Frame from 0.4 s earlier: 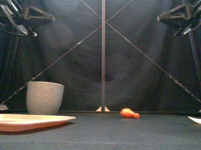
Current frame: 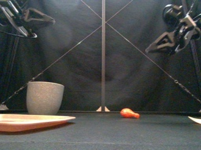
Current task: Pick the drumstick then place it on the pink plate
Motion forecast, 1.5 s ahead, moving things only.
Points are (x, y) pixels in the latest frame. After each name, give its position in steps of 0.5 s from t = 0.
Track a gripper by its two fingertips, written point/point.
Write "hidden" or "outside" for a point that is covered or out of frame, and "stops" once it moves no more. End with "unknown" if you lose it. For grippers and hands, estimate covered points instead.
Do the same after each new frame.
left gripper: (55, 21)/(54, 23) (54, 24)/(54, 25) (53, 26)/(53, 27) (53, 29)/(52, 30)
right gripper: (146, 51)/(147, 52) (138, 89)/(138, 89) (133, 100)/(138, 101) (129, 111)/(138, 113)

